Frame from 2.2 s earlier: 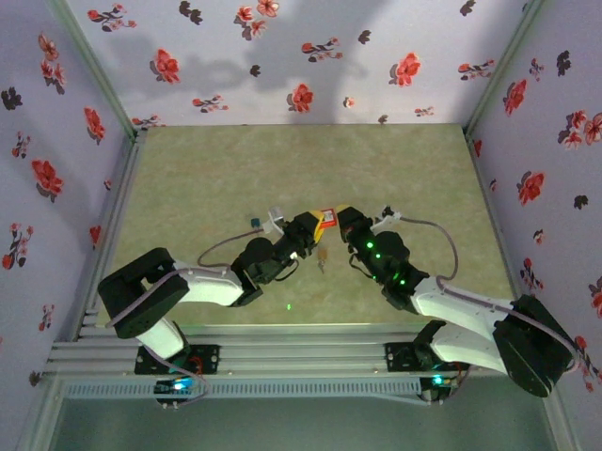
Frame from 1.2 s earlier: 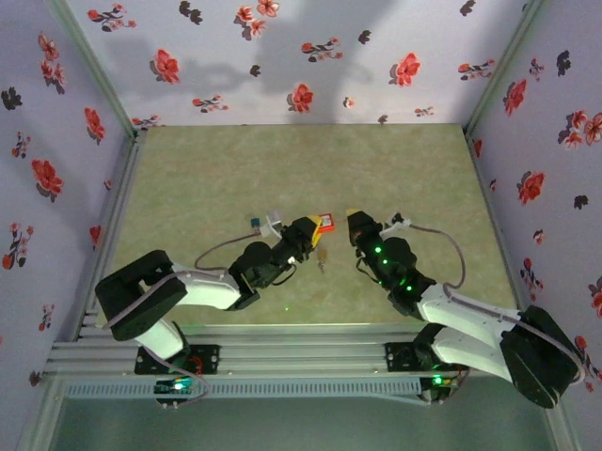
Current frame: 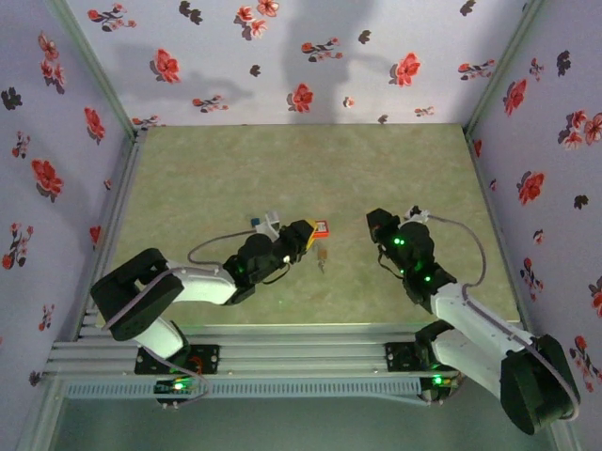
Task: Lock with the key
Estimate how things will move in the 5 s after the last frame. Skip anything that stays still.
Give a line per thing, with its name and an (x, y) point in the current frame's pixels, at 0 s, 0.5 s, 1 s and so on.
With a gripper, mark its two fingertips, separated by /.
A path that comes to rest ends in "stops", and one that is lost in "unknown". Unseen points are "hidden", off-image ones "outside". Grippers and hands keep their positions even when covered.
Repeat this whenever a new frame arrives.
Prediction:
red padlock: (319, 229) (330, 227) (339, 225) (342, 227) (343, 230) (344, 233) (346, 233) (347, 235) (349, 237) stops
silver key: hidden hidden (370, 230) (374, 235) (375, 238) (375, 241) (375, 242) (374, 244) (373, 245) (373, 245) hidden
robot's left gripper: (316, 228)/(316, 224) (327, 225)/(330, 220) (335, 219)/(341, 217) (340, 223)/(347, 223) (342, 225)/(348, 225) (342, 230)/(348, 229) (345, 231)/(351, 230) (345, 234)/(351, 232) (344, 235)/(352, 233) (343, 234)/(354, 232) (333, 220)/(348, 217)
robot's right gripper: (370, 210)/(370, 211) (373, 212)/(373, 212) (374, 216)/(374, 216) (378, 220)/(378, 221) (379, 224)/(379, 224) (378, 225)/(378, 225) (377, 226)/(377, 227) (376, 228)/(377, 228) (376, 229)/(376, 229) (376, 230)/(376, 230) (373, 239)/(373, 239)

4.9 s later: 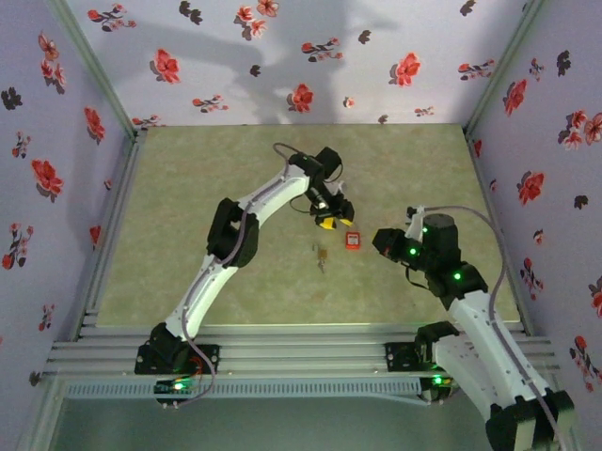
robot's left gripper: (335, 227)/(349, 224) (320, 186)/(339, 187) (272, 190)/(305, 204) (226, 182)/(263, 190) (215, 181)/(253, 184) (210, 180)/(249, 183) stops

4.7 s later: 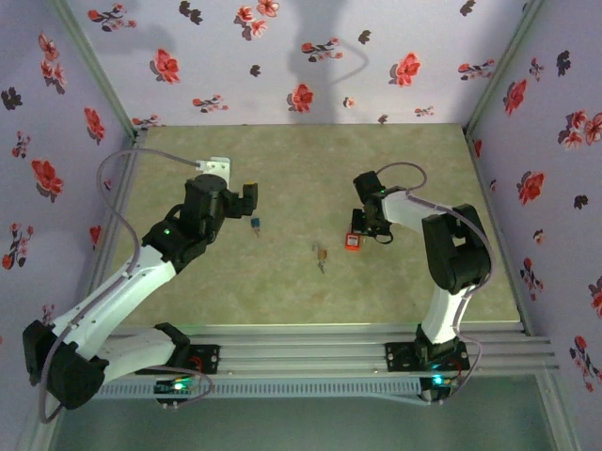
robot's right gripper: (364, 232)/(364, 232) (363, 231)/(365, 232) (362, 231)/(366, 232) (365, 232)/(369, 233) (366, 232)/(371, 233) (363, 228)/(377, 229) (337, 236)/(369, 235) (319, 247)/(352, 244) (314, 256)/(346, 253) (312, 254)/(339, 251) (313, 254)/(334, 252)

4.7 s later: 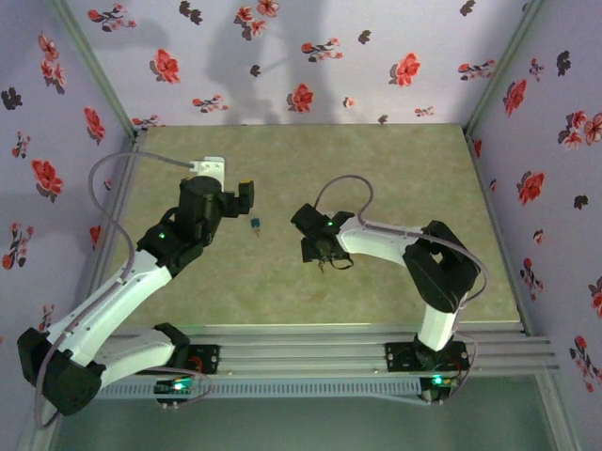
robot's left gripper: (204, 178)/(244, 180) (203, 178)/(243, 180) (203, 178)/(243, 179) (203, 179)/(243, 181) (203, 179)/(243, 181) (203, 179)/(243, 181) (203, 179)/(243, 181) (203, 179)/(243, 181) (203, 179)/(243, 181) (208, 183)/(247, 184) (227, 206)/(261, 198)
robot's right gripper: (312, 253)/(336, 251) (315, 255)/(333, 253) (317, 256)/(331, 254) (318, 255)/(329, 254) stops

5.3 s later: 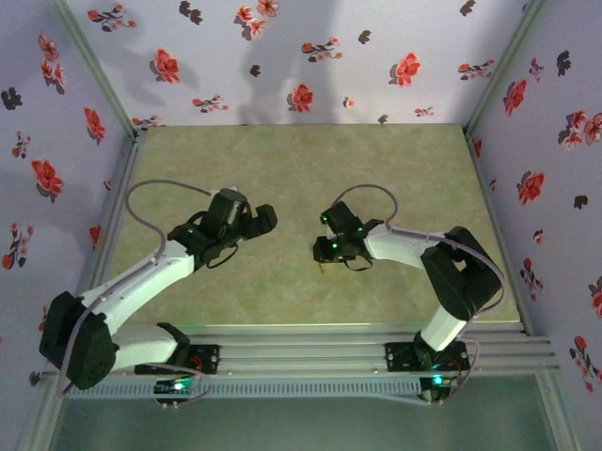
robot's left gripper: (240, 226)/(270, 214) (263, 237)/(290, 224) (273, 240)/(297, 226) (285, 245)/(306, 231) (295, 247)/(313, 234) (303, 245)/(316, 234) (309, 242)/(317, 235) (312, 240)/(317, 235) (312, 240)/(315, 237) stops

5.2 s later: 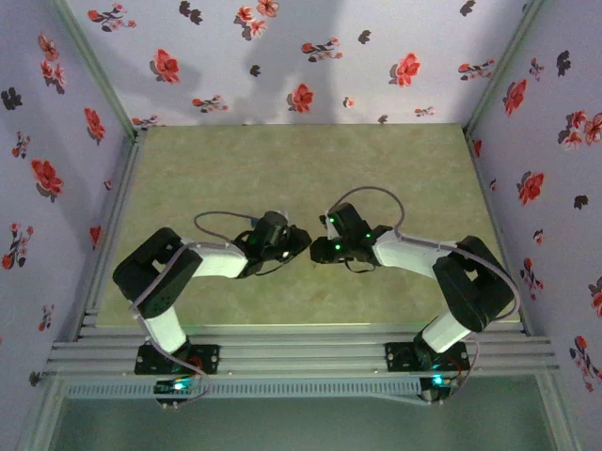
brass padlock with keys: (312, 251) (312, 250) (311, 249) (310, 249) (310, 249) (310, 248) (309, 248) (309, 248) (309, 247) (307, 246) (301, 246)
robot's left gripper: (309, 240)/(311, 239) (308, 239)/(309, 238) (307, 240)/(309, 238) (304, 238)/(307, 235) (301, 239)/(305, 236) (306, 235)/(308, 233) (306, 237)/(309, 234) (307, 237)/(309, 236) (308, 237)/(309, 236) (308, 234)/(309, 233) (302, 230)/(303, 229)
robot's right gripper: (313, 253)/(319, 253) (313, 253)/(318, 253) (312, 253)/(317, 253) (311, 252)/(316, 252) (309, 254)/(314, 254) (308, 254)/(314, 254) (310, 251)/(315, 251) (310, 252)/(315, 251) (310, 252)/(315, 252) (307, 250)/(318, 249) (311, 246)/(326, 243)

